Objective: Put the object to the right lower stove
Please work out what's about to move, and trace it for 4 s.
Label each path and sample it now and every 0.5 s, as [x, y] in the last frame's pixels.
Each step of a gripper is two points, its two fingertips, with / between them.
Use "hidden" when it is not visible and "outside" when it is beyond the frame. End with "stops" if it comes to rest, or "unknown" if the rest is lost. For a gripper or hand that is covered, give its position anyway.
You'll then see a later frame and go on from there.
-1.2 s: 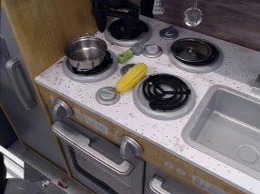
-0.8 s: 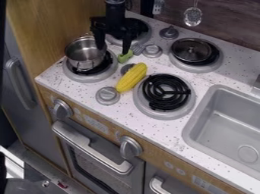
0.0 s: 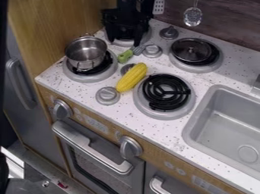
green-handled gray spatula: [131, 53] [131, 53] [131, 53] [129, 52] [135, 43] [153, 35] [155, 69] [163, 90] [171, 90]
black robot gripper: [111, 42]/[136, 46] [120, 50]/[142, 54] [120, 53]/[140, 58] [120, 57]/[134, 60] [128, 51]/[139, 53] [145, 44]/[157, 46] [147, 78]/[161, 81] [154, 98]/[170, 100] [161, 99]/[180, 102]

